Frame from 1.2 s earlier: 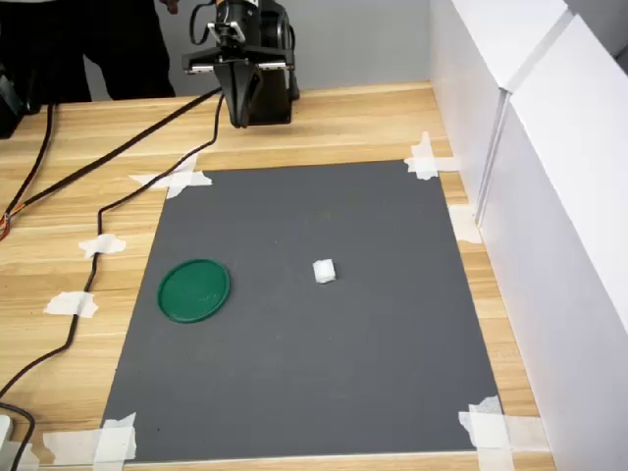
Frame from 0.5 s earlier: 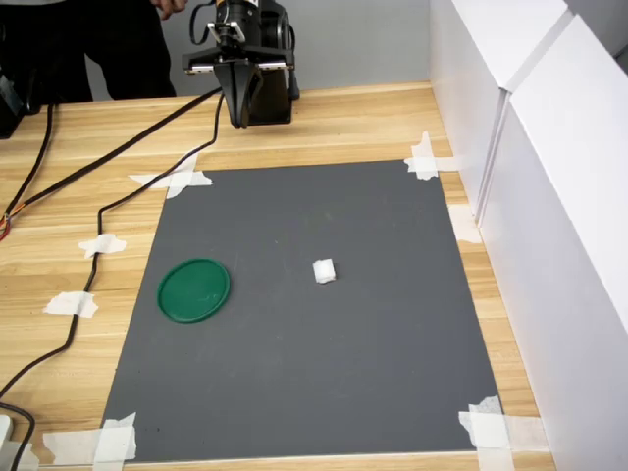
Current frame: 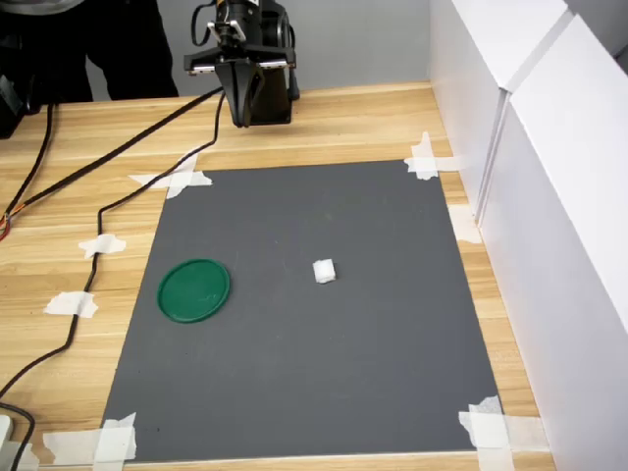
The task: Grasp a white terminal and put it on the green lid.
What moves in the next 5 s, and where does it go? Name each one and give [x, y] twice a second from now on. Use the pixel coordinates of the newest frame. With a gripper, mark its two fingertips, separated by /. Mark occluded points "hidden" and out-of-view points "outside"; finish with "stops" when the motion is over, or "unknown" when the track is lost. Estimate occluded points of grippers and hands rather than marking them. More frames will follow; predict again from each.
gripper: [243, 128]/[243, 128] [244, 128]/[244, 128] [245, 129]/[245, 129] [232, 107]/[232, 107] [233, 137]/[232, 137] [261, 173]/[212, 183] [343, 193]/[281, 215] [375, 232]/[318, 254] [375, 241]/[319, 262] [371, 240]/[316, 260] [345, 244]/[288, 261]

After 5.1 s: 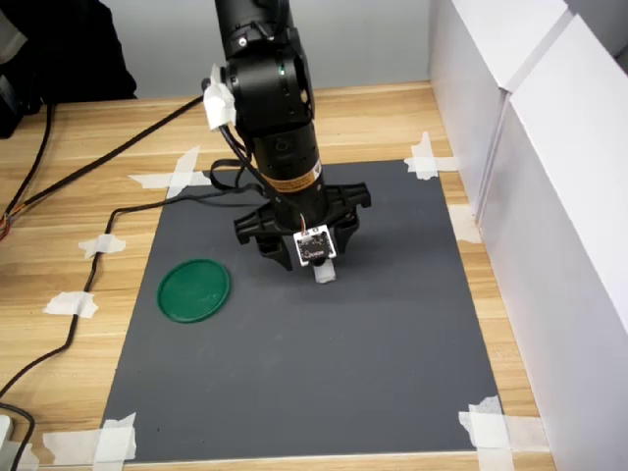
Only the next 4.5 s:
white terminal block: [324, 271] hidden hidden [313, 260] [231, 256] [184, 271] [190, 284] stops
gripper: [343, 246]/[286, 263] [344, 257]/[288, 275] [344, 261]/[298, 276] [333, 265]/[311, 272] [239, 239]/[215, 245] [199, 267]/[175, 272] [207, 276]/[182, 283] [194, 257]/[138, 265] [204, 79]/[203, 79] [225, 81]/[225, 81]

